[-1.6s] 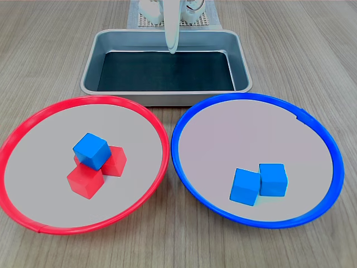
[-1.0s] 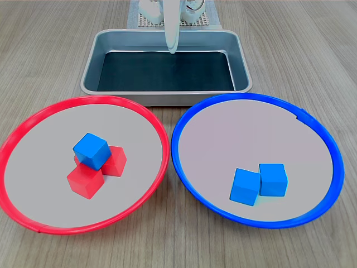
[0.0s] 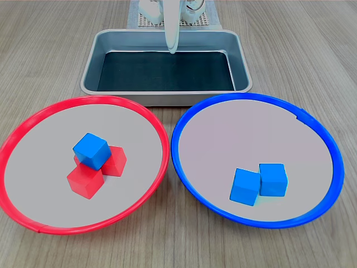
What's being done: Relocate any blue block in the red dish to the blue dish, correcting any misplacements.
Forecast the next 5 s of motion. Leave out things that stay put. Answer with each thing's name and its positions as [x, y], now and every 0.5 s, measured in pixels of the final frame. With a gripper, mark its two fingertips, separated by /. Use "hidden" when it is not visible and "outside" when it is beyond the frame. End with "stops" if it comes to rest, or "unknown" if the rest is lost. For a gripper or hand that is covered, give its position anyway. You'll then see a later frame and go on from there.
white robot gripper: [171, 48]/[173, 53] [171, 48]/[173, 53] [158, 48]/[161, 54] [132, 49]/[136, 55] [106, 49]/[112, 56] [67, 97]/[89, 95] [61, 119]/[94, 109] [56, 134]/[96, 118] [59, 147]/[100, 130] [71, 158]/[107, 139] [80, 161]/[109, 142]

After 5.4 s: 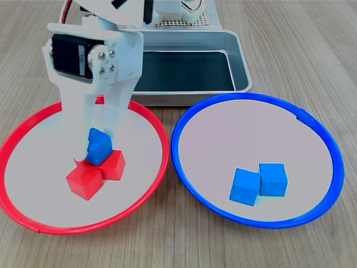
blue cube: [95, 146] [101, 130] [142, 125] [205, 127] [243, 133] [243, 146] [240, 162] stops
white robot gripper: [79, 159]/[106, 141] [83, 145]/[111, 127] [129, 141]/[148, 122] [203, 144]/[206, 123] [247, 150]/[241, 128] [247, 160]/[242, 137] [244, 139]/[235, 122] [212, 75]/[207, 73] [177, 35]/[177, 37] [176, 43]/[176, 47] [175, 47]/[176, 52]

